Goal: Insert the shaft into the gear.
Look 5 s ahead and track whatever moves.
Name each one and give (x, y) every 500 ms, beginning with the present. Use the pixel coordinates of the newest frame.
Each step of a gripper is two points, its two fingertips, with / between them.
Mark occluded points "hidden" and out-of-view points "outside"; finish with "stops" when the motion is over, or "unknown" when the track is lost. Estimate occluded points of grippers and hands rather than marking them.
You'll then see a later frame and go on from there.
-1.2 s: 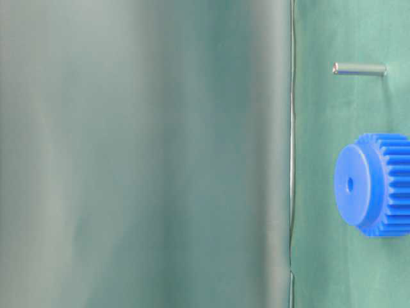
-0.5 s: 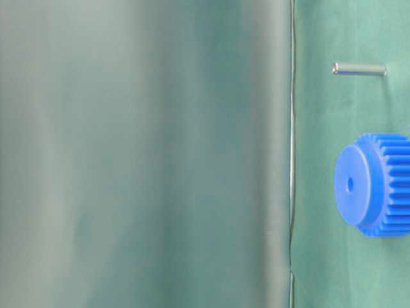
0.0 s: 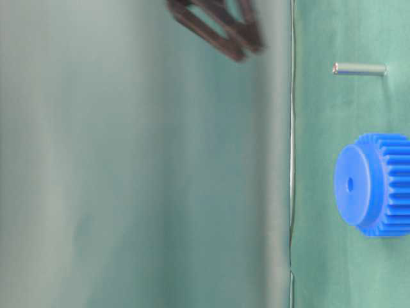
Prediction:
silver metal shaft: (360, 69) (360, 69) (360, 69) (348, 71) (287, 78) (278, 131) (284, 177) (315, 187) (338, 184) (353, 184) (362, 185)
black robot gripper: (261, 50)/(242, 60) (340, 69)/(314, 73) (353, 71)/(330, 73) (332, 74)/(324, 76) (269, 79)/(263, 81) (261, 131)/(256, 134) (267, 178)/(262, 181) (298, 190)/(293, 193) (321, 187)/(316, 189) (335, 186)/(329, 188) (343, 187)/(336, 188)

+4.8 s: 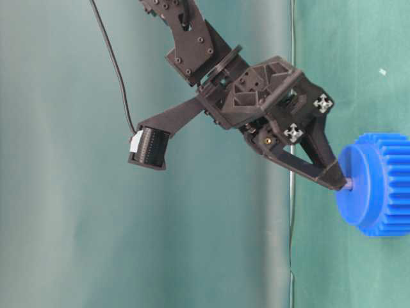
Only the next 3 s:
black robot gripper: (342, 187)/(337, 189) (344, 186)/(335, 187) (339, 191)/(321, 182) (255, 177)/(240, 170) (201, 103)/(192, 107) (177, 55)/(173, 55) (165, 32)/(168, 18)

